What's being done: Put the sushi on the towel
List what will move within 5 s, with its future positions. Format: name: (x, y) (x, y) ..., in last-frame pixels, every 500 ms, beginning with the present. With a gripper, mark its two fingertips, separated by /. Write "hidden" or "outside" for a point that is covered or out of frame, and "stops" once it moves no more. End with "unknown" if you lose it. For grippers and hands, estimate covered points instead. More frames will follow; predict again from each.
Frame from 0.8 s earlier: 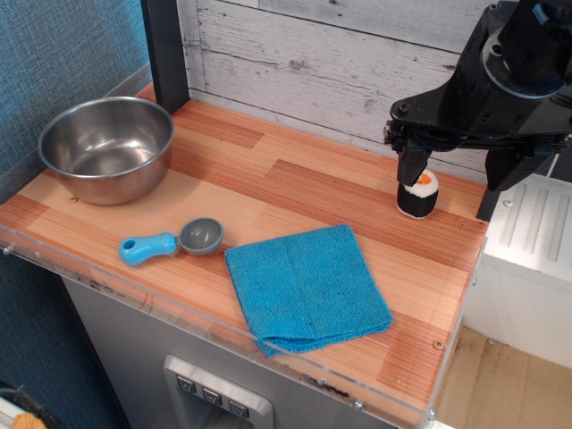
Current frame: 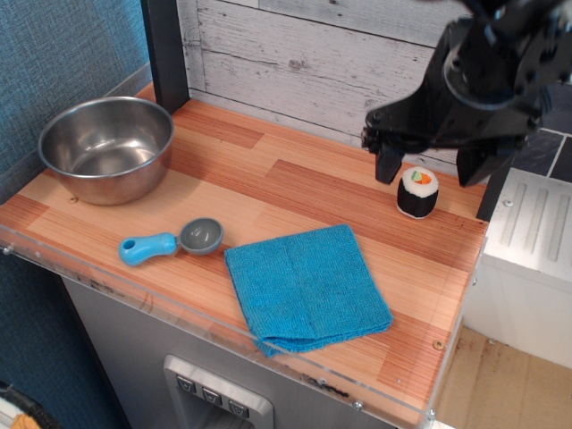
sushi roll: (417, 193) (417, 193) (417, 193) (421, 195) (423, 200) (407, 181) (370, 174) (335, 223) (324, 279) (314, 296) (305, 299)
black robot gripper: (384, 182)/(466, 186) (385, 193)/(458, 194) (386, 205)/(451, 203) (394, 206)/(443, 204) (399, 212)/(440, 209) (381, 192)/(426, 188) (343, 184)/(391, 181) (307, 231)/(357, 228) (297, 285)/(346, 283) (285, 301)/(339, 300) (272, 307)/(348, 304)

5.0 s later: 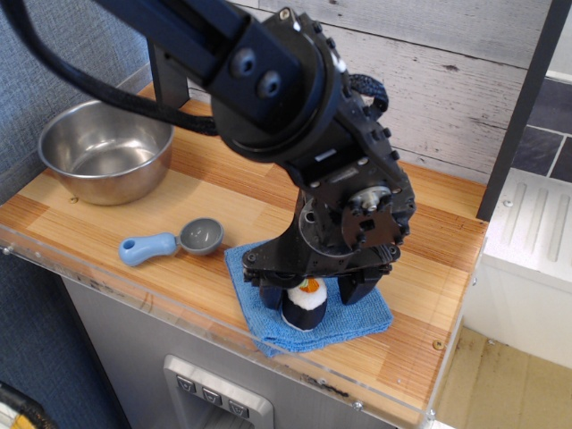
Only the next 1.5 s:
black robot gripper: (272, 307)/(348, 304) (263, 289)/(342, 285) (257, 245)/(341, 240) (255, 203)/(343, 197)

